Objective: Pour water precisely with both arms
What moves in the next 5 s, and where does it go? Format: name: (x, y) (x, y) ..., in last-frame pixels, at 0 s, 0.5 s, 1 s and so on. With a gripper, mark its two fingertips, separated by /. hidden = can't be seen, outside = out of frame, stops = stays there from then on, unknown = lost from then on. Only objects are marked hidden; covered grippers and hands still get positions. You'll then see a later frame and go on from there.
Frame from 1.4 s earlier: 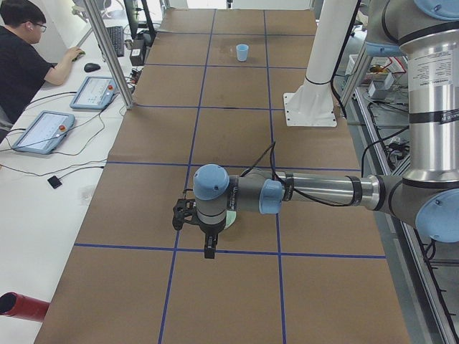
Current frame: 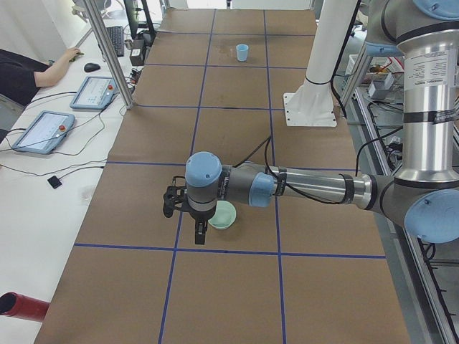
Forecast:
pale green bowl: (222, 215) (222, 215) (222, 215) (222, 215) (222, 215) (221, 215) (216, 213) (208, 204) (190, 171) (194, 146) (198, 121)
robot's left gripper: (200, 239)/(204, 214) (198, 229)/(199, 206) (207, 233)/(207, 211) (216, 232)/(216, 211) (220, 236)/(219, 215) (221, 236)/(220, 223) (219, 228)/(218, 225) (213, 215)/(213, 215) (194, 177)/(193, 176) (190, 118)/(190, 118) (206, 102)/(206, 101)

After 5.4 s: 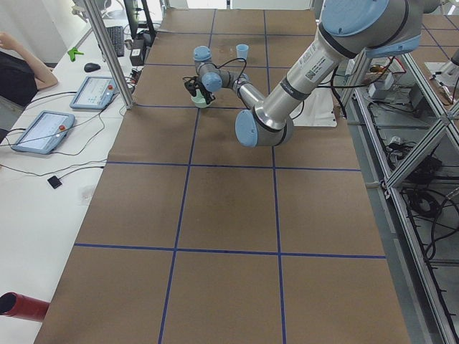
robot's left gripper: (209, 104)/(208, 104) (210, 107)/(210, 107) (210, 104)/(207, 99) (207, 93)/(199, 81) (205, 90)/(196, 77) (209, 96)/(201, 84) (210, 126)/(205, 112) (210, 131)/(206, 117) stops
robot's right gripper: (229, 5)/outside (228, 4)/outside (227, 3)/outside (221, 2)/outside (229, 14)/(232, 7) (242, 25)/(246, 16) (244, 30)/(247, 22) (246, 37)/(249, 30) (248, 44)/(251, 37) (249, 48)/(251, 40) (249, 49)/(250, 42)

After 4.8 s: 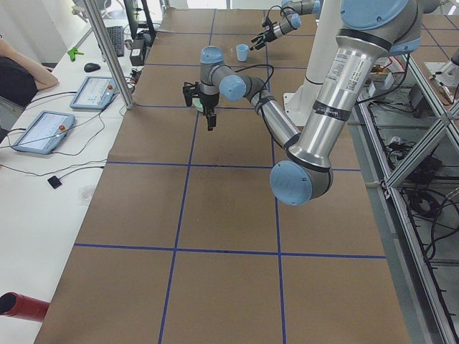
robot's right gripper: (249, 49)/(251, 42) (248, 49)/(250, 42) (248, 52)/(249, 45) (248, 54)/(249, 46) (247, 53)/(248, 46) (245, 54)/(247, 46) (244, 54)/(246, 46) (242, 54)/(244, 46) stops

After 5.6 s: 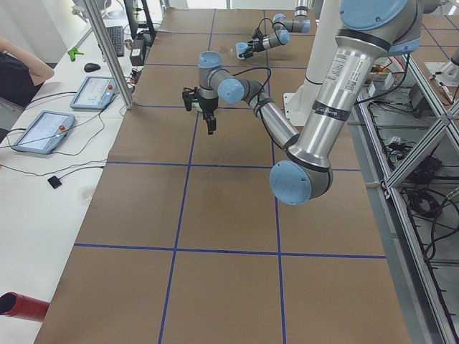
light blue cup: (242, 51) (236, 49) (230, 47) (224, 53) (218, 59) (216, 67) (215, 75) (214, 79) hidden hidden hidden
robot's left gripper: (210, 134)/(206, 121) (210, 134)/(206, 120) (210, 133)/(206, 119) (208, 134)/(205, 120) (201, 147)/(203, 133) (199, 159)/(202, 144) stops
robot's right gripper: (238, 55)/(241, 47) (235, 55)/(236, 49) (227, 52)/(228, 46) (219, 57)/(216, 50) (216, 66)/(213, 59) (215, 79)/(210, 71) (215, 84)/(209, 77) (215, 89)/(210, 82) (214, 91)/(208, 84) stops

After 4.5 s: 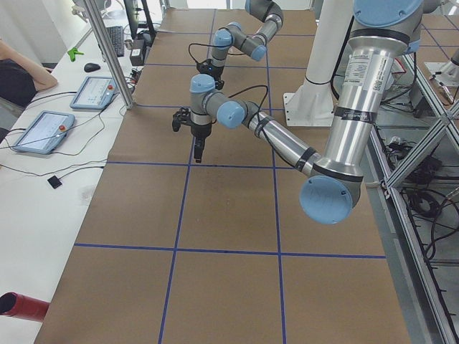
light blue cup: hidden hidden hidden hidden hidden hidden hidden hidden (215, 57) (219, 47) (224, 35)
robot's right gripper: (213, 91)/(207, 84) (213, 91)/(206, 83) (212, 90)/(205, 81) (215, 89)/(207, 80) (218, 88)/(210, 79) (218, 88)/(210, 79) (216, 88)/(208, 79) (212, 89)/(206, 80) (213, 68)/(212, 61) (211, 41)/(214, 35) (219, 33)/(222, 28)

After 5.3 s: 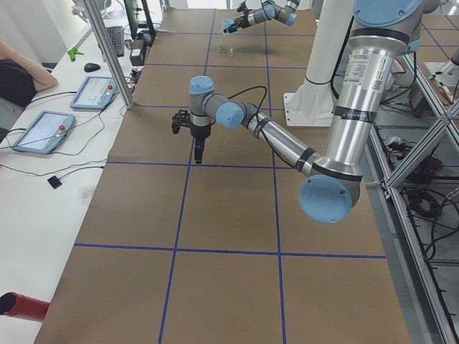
light blue cup: (227, 27) (230, 29) (233, 30) (235, 33) (236, 34) (236, 35) stops
robot's right gripper: (223, 31)/(226, 26) (227, 31)/(229, 26) (230, 34)/(232, 29) (232, 37)/(234, 31) (234, 39)/(235, 33) (234, 39)/(236, 33) (234, 39)/(236, 33) (235, 39)/(237, 31) (236, 34)/(238, 28) stops

